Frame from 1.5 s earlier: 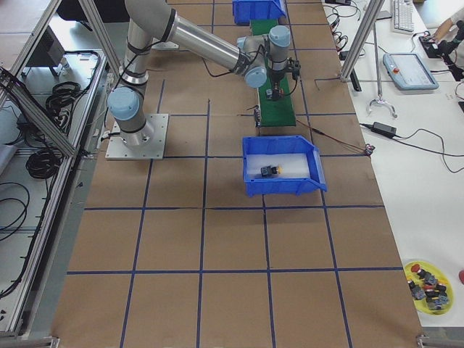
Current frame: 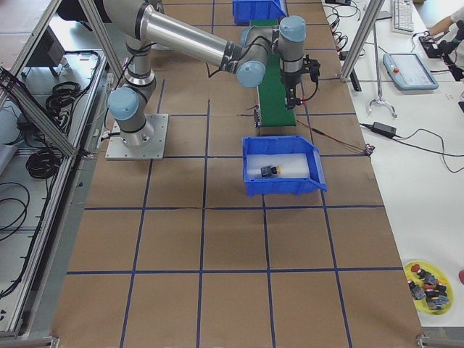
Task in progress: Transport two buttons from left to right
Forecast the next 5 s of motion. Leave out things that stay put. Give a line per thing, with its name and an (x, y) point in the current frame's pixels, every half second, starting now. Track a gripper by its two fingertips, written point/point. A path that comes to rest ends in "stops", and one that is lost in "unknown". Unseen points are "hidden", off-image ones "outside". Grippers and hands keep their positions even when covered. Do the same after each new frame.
red-capped push button: (294, 102) (295, 129) (297, 156) (297, 164) stops
robot's right gripper: (290, 102)/(290, 109) (292, 137)/(294, 145) (290, 159)/(292, 167) (291, 166)/(293, 174) (290, 167)/(292, 175) (293, 157)/(296, 173) (297, 152)/(301, 171) (297, 127)/(302, 146) (279, 78)/(284, 95) (262, 54)/(262, 69) (249, 46)/(248, 62)

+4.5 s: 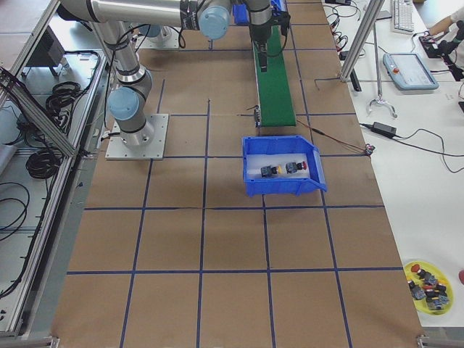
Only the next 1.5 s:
robot's right gripper: (263, 54)/(263, 70) (249, 46)/(248, 62) stops

